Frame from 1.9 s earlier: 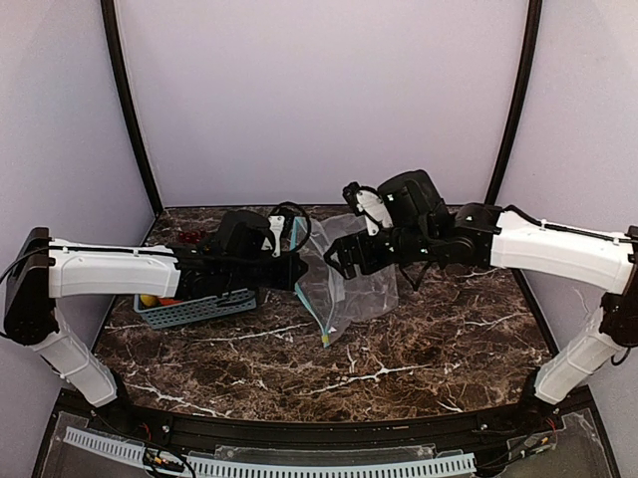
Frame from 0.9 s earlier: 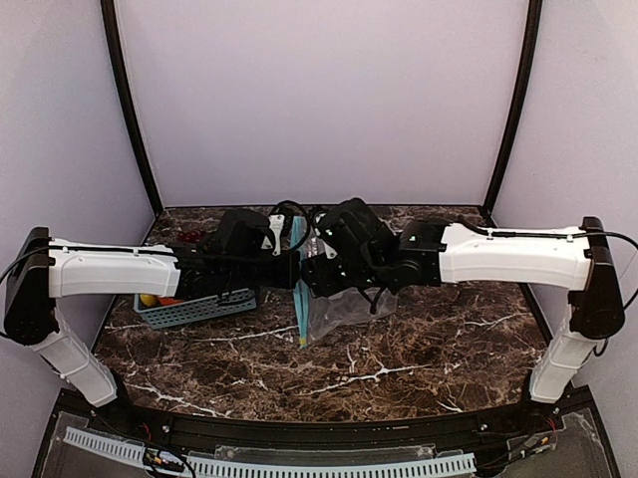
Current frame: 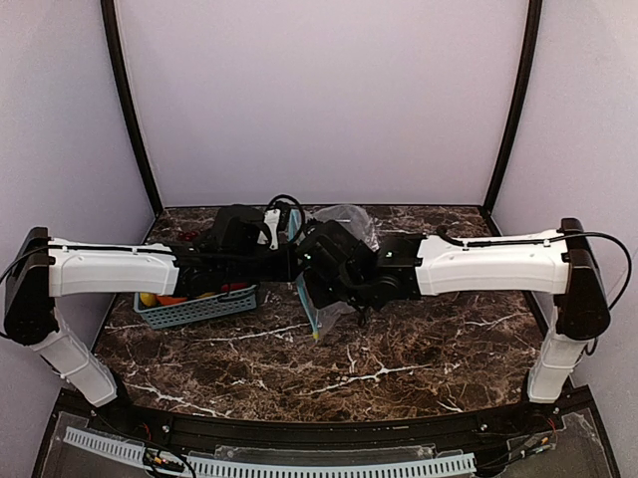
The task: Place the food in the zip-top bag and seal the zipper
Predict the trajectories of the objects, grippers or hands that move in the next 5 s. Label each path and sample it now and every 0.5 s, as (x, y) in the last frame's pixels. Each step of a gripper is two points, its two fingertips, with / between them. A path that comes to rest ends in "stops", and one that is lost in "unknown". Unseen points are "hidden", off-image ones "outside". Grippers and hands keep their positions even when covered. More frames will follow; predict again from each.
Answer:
clear zip-top bag with blue zipper: (337, 267) (332, 269) (345, 261) (341, 263) (338, 265) (335, 267) (333, 267) (331, 268) (331, 267) (330, 264) (326, 258)
bunch of red grapes: (206, 243) (206, 243) hidden hidden hidden (206, 243) (210, 243) (215, 241) (213, 234) (205, 218) (214, 204)
left gripper: (305, 261)/(305, 264) (295, 264)/(295, 267) (311, 264)/(311, 268) (266, 252)/(265, 259) (221, 240)/(218, 250) (183, 230)/(180, 242) (188, 230)/(185, 240) (192, 229)/(191, 236) (191, 220)/(190, 225) (188, 196)/(187, 202) (199, 171)/(198, 177)
right gripper: (301, 271)/(304, 277) (323, 276)/(325, 280) (336, 267)/(337, 271) (333, 269)/(334, 273) (330, 271)/(331, 275) (328, 273)/(329, 277) (326, 273)/(327, 277) (324, 274)/(325, 278) (324, 271)/(325, 276) (324, 265)/(325, 269) (318, 251)/(320, 255)

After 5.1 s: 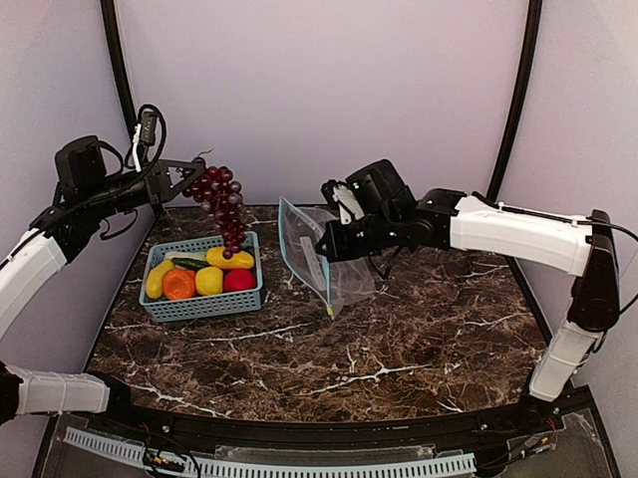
clear zip-top bag with blue zipper: (324, 256) (310, 267) (292, 267) (296, 268) (299, 269) (304, 276) (321, 296) (311, 288) stops
bunch of red grapes: (219, 202) (263, 202) (279, 207) (278, 226) (276, 245) (286, 258) (313, 280) (314, 297) (320, 310) (322, 313) (324, 314)
left gripper: (204, 165)/(203, 171) (249, 156)/(248, 163) (270, 167)/(269, 174) (271, 189)/(270, 195) (273, 211)/(272, 217) (288, 226)/(286, 232) (301, 237)/(298, 244) (301, 256)/(296, 263) (295, 233)/(291, 240) (273, 265)/(272, 269) (267, 275)/(267, 279)
right gripper: (316, 247)/(317, 251) (303, 250)/(304, 254) (298, 244)/(299, 248) (297, 243)/(298, 247) (295, 243)/(296, 247) (299, 245)/(300, 249) (303, 245)/(304, 249) (308, 246)/(309, 250) (310, 248)/(311, 252) stops

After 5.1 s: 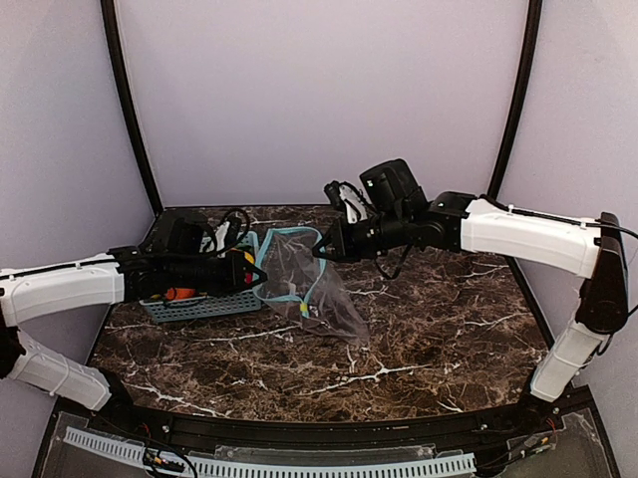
clear zip-top bag with blue zipper: (308, 287) (313, 272) (316, 263) stops
yellow-orange mango: (229, 258) (229, 258) (229, 258) (229, 258) (229, 258) (229, 258) (230, 258) (231, 258) (228, 253) (241, 240) (276, 215)
left gripper: (267, 275)/(267, 279) (281, 250)/(281, 253) (289, 237)/(289, 240) (274, 226)/(274, 230) (233, 219)/(230, 226) (220, 235)/(210, 244) (223, 247)/(208, 260) (226, 250)/(211, 261) (221, 244)/(209, 255) (231, 233)/(222, 242) (263, 212)/(258, 221)
right gripper: (312, 250)/(313, 254) (325, 242)/(326, 246) (336, 234)/(337, 238) (338, 233)/(339, 237) (335, 237)/(336, 241) (333, 238)/(334, 242) stops

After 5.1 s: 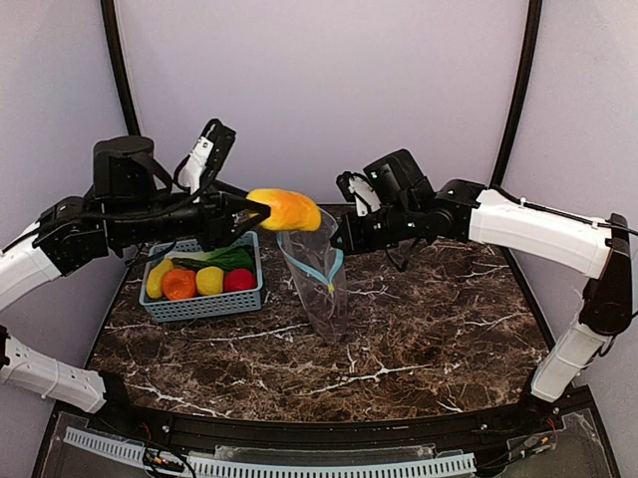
yellow-orange mango: (283, 210) (297, 223) (304, 235) (307, 256) (302, 280) stops
left gripper: (270, 208)/(265, 217) (299, 220)/(292, 232) (311, 229)/(301, 246) (321, 236)/(311, 254) (324, 241)/(316, 255) (283, 225)/(277, 233) (232, 233)/(222, 243) (224, 243)/(213, 250) (232, 251)/(220, 257) (238, 256)/(225, 263) (235, 256)/(224, 263)

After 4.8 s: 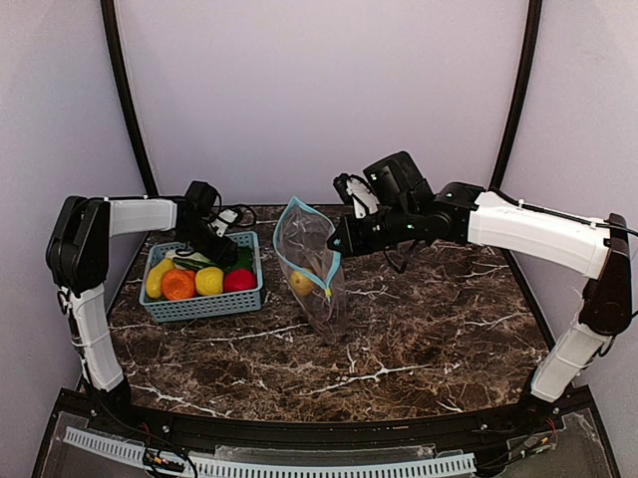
green and white bok choy: (210, 258) (213, 255) (214, 242) (212, 233) (210, 213) (218, 193) (243, 193) (268, 194) (288, 187) (324, 160) (325, 178)
left gripper: (237, 258)/(225, 266) (231, 253)/(223, 260) (226, 233)/(217, 241) (222, 218)/(213, 229) (217, 199)/(209, 209) (221, 177)/(218, 184) (239, 170)/(236, 181) (257, 164)/(254, 178) (282, 164)/(267, 183) (294, 177)/(289, 186) (302, 191)/(300, 196)
right gripper: (327, 242)/(328, 246) (327, 242)/(328, 246) (327, 242)/(328, 246) (327, 242)/(328, 246) (320, 245)/(321, 249) (314, 222)/(316, 229) (289, 212)/(291, 219) (263, 203)/(266, 210) (270, 192)/(273, 199) (308, 159)/(310, 166) (313, 170)/(315, 177)

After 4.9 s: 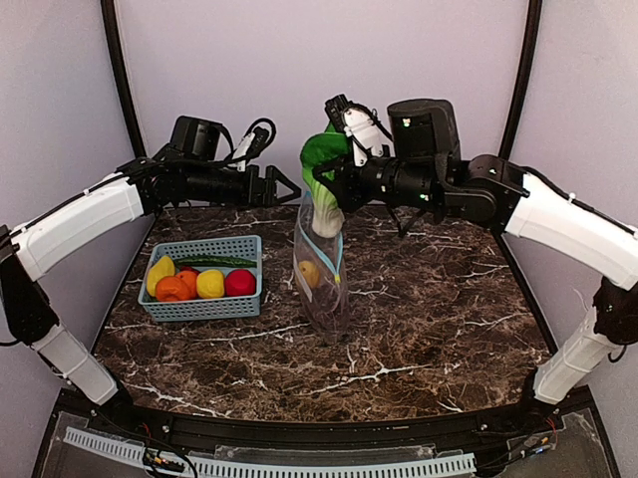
green and white bok choy: (325, 177) (323, 182) (321, 186) (320, 192) (319, 221) (322, 254) (326, 263) (328, 264) stops
left gripper: (301, 190)/(300, 195) (305, 199)/(303, 204) (307, 206)/(304, 210) (306, 207)/(303, 212) (304, 208)/(302, 213) (305, 207)/(302, 212) (305, 209)/(302, 213) (304, 211)/(302, 215) (304, 212)/(302, 216) stops
right gripper: (313, 169)/(315, 176) (311, 172)/(313, 179) (308, 175)/(310, 182) (306, 182)/(308, 189) (307, 211)/(309, 218) (309, 239)/(313, 246) (310, 245)/(315, 252) (313, 232)/(317, 239) (315, 225)/(319, 233) (313, 233)/(318, 241) (313, 236)/(318, 244)

